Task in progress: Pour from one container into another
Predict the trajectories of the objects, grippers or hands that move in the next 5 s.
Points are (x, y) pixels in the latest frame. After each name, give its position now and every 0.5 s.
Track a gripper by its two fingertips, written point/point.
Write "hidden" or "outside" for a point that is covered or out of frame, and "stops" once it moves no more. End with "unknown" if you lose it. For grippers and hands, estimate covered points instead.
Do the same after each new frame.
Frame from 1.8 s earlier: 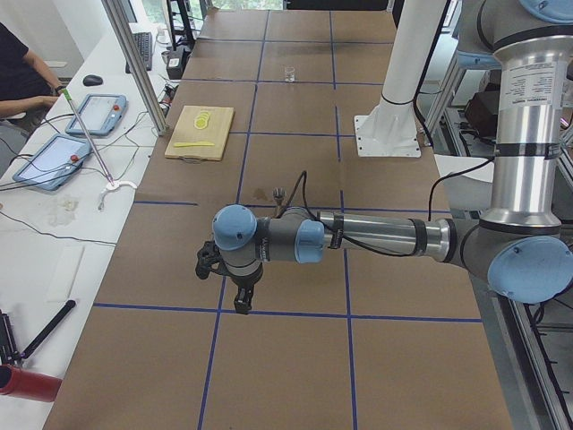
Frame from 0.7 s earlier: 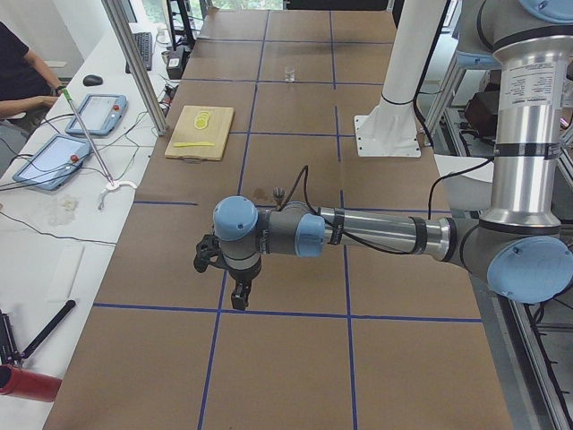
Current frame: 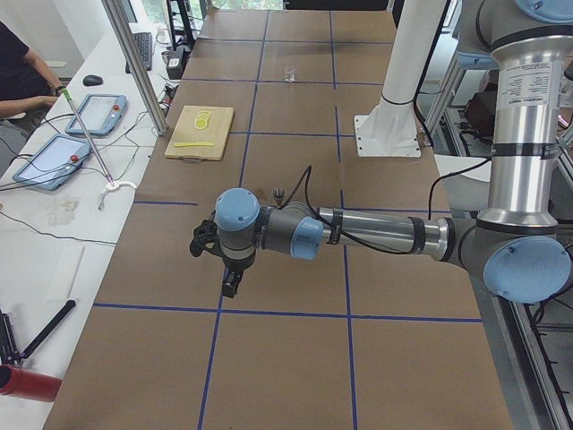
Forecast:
robot's left gripper: (233, 292)/(246, 262) (238, 259)/(247, 233) (243, 225)/(250, 202) (257, 200)/(262, 178) (270, 191)/(272, 172) (278, 194)/(279, 174) (281, 204)/(281, 184) (282, 206)/(282, 186) (281, 209)/(282, 190) (281, 214)/(282, 195) (280, 216)/(282, 198)

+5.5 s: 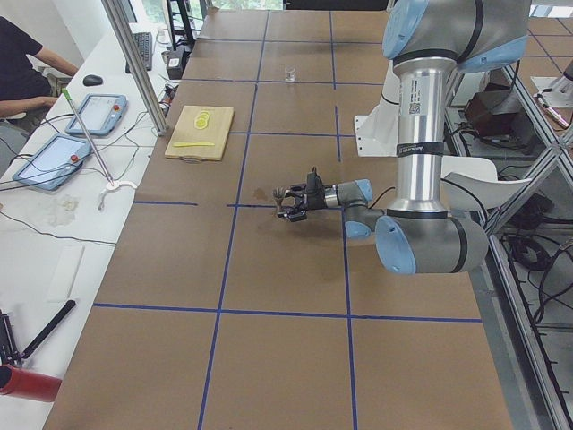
steel jigger: (279, 202) (279, 202) (279, 202) (279, 202) (278, 201) (276, 196) (275, 190) (274, 184) (276, 174) (277, 163) (278, 154)
robot's left gripper: (277, 215)/(279, 198) (275, 214)/(277, 197) (274, 213)/(276, 197) (273, 213)/(275, 199) (272, 207)/(273, 200) (272, 203)/(272, 199) (268, 197)/(269, 193) (269, 188)/(270, 184) (270, 179)/(271, 176) (270, 164)/(272, 160) (273, 159)/(275, 155)
robot's right gripper: (288, 11)/(285, 5) (288, 11)/(285, 5) (288, 11)/(285, 6) (288, 11)/(285, 6) (288, 11)/(285, 5) (288, 11)/(285, 6) (290, 13)/(287, 8) (288, 16)/(284, 12) (286, 26)/(282, 23) (288, 38)/(284, 35) (294, 50)/(291, 47)

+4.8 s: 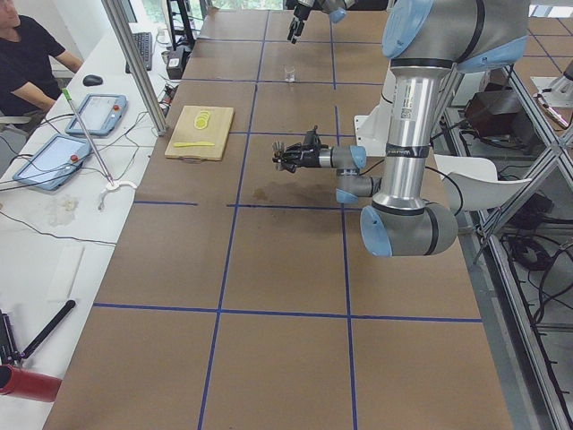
steel jigger: (278, 156) (278, 150) (278, 147) stops
robot's left gripper: (273, 160)/(274, 157) (273, 154)/(275, 150) (273, 151)/(275, 148) stops
robot's right gripper: (292, 45)/(288, 42) (298, 62)/(295, 57) (304, 72)/(301, 63) (300, 79)/(298, 69) (293, 78)/(293, 69) (288, 80)/(289, 71) (288, 81)/(289, 72) (288, 83)/(288, 74) (287, 82)/(287, 76) (286, 80)/(286, 75) (285, 77)/(285, 72)

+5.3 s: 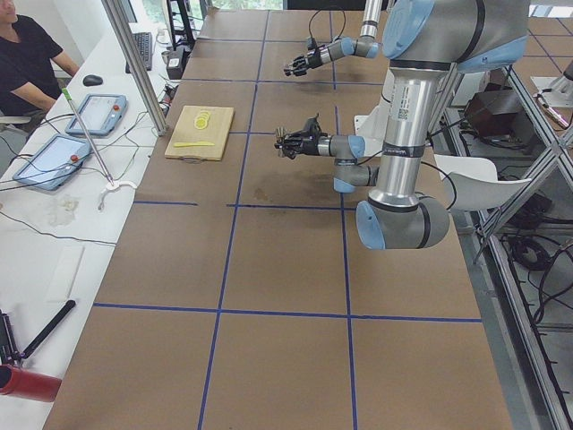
steel jigger: (280, 142) (285, 133) (290, 125) (298, 123) (301, 121) (301, 120) (300, 117) (298, 112) (296, 107) stops
small clear glass cup: (288, 68) (295, 72) (302, 76) (309, 81) (311, 83) (311, 83) (309, 82) (307, 79) (304, 76) (301, 74) (297, 73)
robot's left gripper: (275, 146)/(277, 143) (281, 135)/(284, 132) (286, 130)/(288, 127) (294, 128)/(297, 125) (298, 124)/(301, 122) (297, 124)/(300, 122) (295, 122)/(298, 120) (293, 112)/(296, 110) (290, 109)/(293, 107) stops
robot's right gripper: (285, 75)/(285, 69) (288, 74)/(287, 69) (299, 83)/(296, 78) (308, 89)/(304, 84) (309, 91)/(305, 85) (308, 91)/(304, 84) (307, 89)/(303, 83) (303, 87)/(299, 79) (299, 84)/(296, 76) (297, 83)/(293, 74) (291, 82)/(288, 72)

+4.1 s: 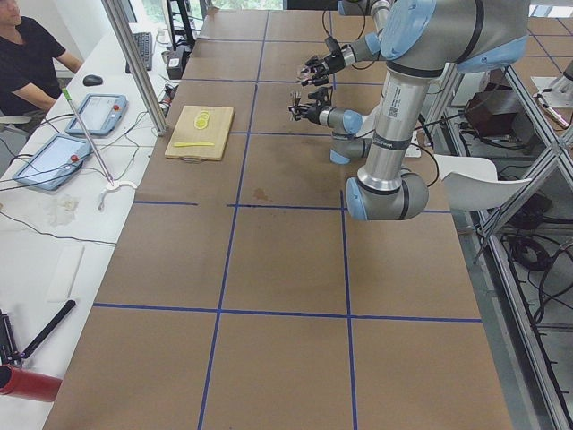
small clear glass cup: (304, 75) (300, 74) (296, 73) (296, 72) stops
robot's right gripper: (299, 84)/(295, 76) (295, 83)/(292, 74) (290, 81)/(287, 71) (292, 80)/(288, 69) (294, 79)/(290, 68) (294, 80)/(290, 68) (294, 79)/(289, 67) (293, 78)/(289, 66) (292, 75)/(287, 64) stops

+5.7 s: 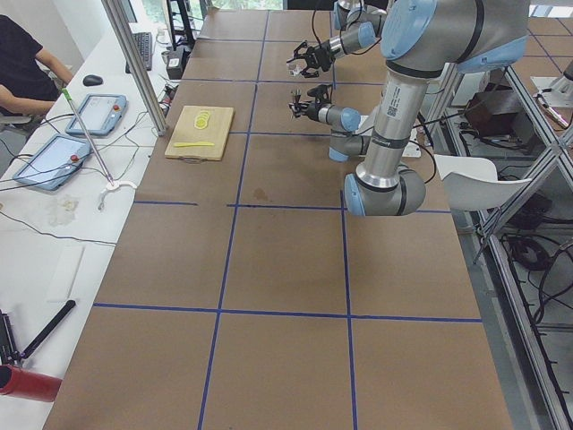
steel jigger: (295, 104) (295, 104) (295, 103) (293, 103) (286, 104) (277, 129) (268, 163) (273, 197) (270, 208) (268, 219) (268, 230)
small clear glass cup: (294, 68) (293, 68) (293, 67) (292, 65) (290, 59) (286, 56) stops
robot's left gripper: (290, 107)/(293, 105) (290, 107)/(293, 105) (290, 106)/(293, 105) (285, 101)/(289, 99) (278, 107)/(281, 105) (267, 133)/(270, 131) (261, 167)/(264, 165) (267, 208)/(270, 205) (262, 213)/(265, 210) (259, 219)/(261, 215) (263, 234)/(265, 230)
robot's right gripper: (290, 74)/(285, 62) (290, 74)/(285, 62) (288, 73)/(284, 62) (287, 70)/(284, 60) (285, 63)/(282, 54) (281, 62)/(279, 53) stops

